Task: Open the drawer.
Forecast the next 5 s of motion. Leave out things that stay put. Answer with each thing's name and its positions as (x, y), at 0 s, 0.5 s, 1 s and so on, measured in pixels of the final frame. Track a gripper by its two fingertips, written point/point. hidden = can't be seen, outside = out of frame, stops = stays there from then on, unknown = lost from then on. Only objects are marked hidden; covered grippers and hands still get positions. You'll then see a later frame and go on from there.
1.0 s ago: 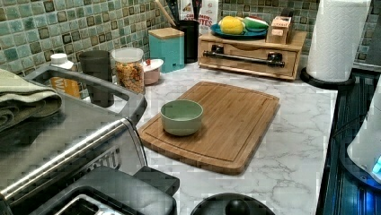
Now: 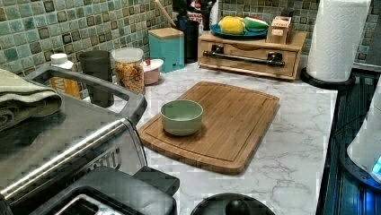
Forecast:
wooden drawer with black handle: (251, 53) (251, 53) (251, 53) (251, 53) (251, 53) (251, 53) (251, 53) (251, 53) (250, 53) (247, 57) (241, 65)
black robot gripper: (184, 31)/(206, 26) (200, 36)/(216, 29) (216, 40)/(226, 31) (223, 41)/(231, 31) (225, 46)/(234, 35) (227, 59)/(236, 46) (228, 71)/(237, 57) (232, 78)/(241, 63) (230, 79)/(240, 64) (219, 86)/(232, 71) (206, 99)/(221, 84)

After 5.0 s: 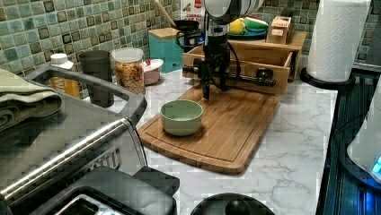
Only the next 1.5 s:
black robot gripper: (206, 99)/(221, 84) (201, 106)/(217, 89) stops

